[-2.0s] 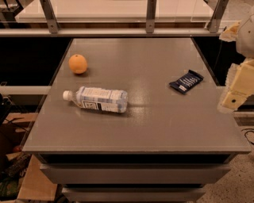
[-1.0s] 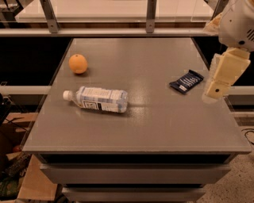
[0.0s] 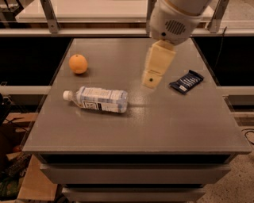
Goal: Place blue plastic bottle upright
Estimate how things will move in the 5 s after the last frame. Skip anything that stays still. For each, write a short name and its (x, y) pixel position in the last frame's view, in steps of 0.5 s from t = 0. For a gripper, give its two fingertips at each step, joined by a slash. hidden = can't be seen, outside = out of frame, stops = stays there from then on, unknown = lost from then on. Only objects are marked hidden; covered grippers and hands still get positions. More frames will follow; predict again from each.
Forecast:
clear plastic bottle with blue label: (98, 100) (98, 100) (98, 100) (98, 100) (98, 100) (98, 100) (98, 100) (98, 100) (98, 100) (97, 96) (97, 92)
robot gripper with yellow fingers: (147, 90)/(153, 25) (146, 88)/(154, 24) (137, 91)/(144, 26) (124, 95)/(129, 31) (109, 100)/(113, 37) (97, 104)/(99, 44) (88, 109)/(91, 52) (82, 114)/(86, 60) (80, 117)/(84, 67) (81, 111)/(84, 71) (82, 104)/(85, 75)

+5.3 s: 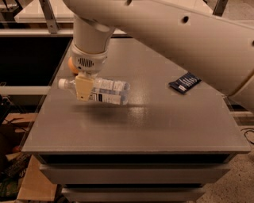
clear plastic bottle with blue label: (97, 89) (95, 83) (93, 77) (91, 78) (91, 76) (86, 70) (81, 67) (79, 67) (77, 67) (78, 68) (80, 70)
robot gripper with yellow fingers: (82, 100)/(85, 78) (79, 92)/(83, 70) (76, 84)/(81, 62) (75, 84)/(80, 62) (74, 82)/(79, 59) (71, 77)/(76, 54) (66, 73)/(72, 50) (64, 73)/(72, 50) (63, 73)/(71, 50) (63, 73)/(72, 51) (65, 73)/(75, 53)

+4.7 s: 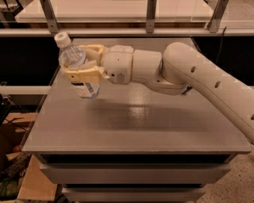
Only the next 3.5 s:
clear plastic bottle with blue label: (78, 68) (81, 71) (83, 73) (84, 74) stops
robot gripper with yellow fingers: (63, 73)/(73, 51) (66, 74)/(76, 54) (69, 76)/(78, 57) (70, 76)/(79, 58) (69, 77)/(79, 59) (69, 77)/(79, 59) (69, 76)/(79, 57) (72, 90)/(89, 50)

